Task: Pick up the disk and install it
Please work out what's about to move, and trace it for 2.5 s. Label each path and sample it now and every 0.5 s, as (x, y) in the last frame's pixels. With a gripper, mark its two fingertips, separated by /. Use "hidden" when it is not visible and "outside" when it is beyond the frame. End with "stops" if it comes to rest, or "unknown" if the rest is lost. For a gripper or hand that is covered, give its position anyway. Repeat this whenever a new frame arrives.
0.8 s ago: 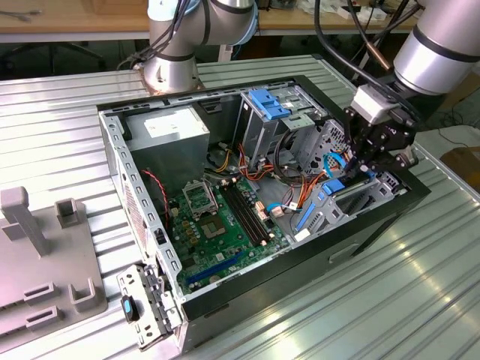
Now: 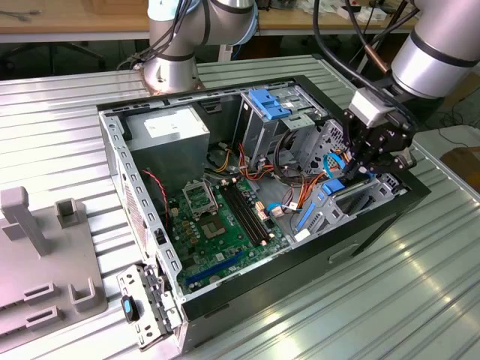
gripper: (342, 167)/(345, 170) (341, 168)/(344, 170) (341, 168)/(344, 170) (340, 166)/(346, 171) (345, 158)/(351, 164) (348, 161)/(348, 161)

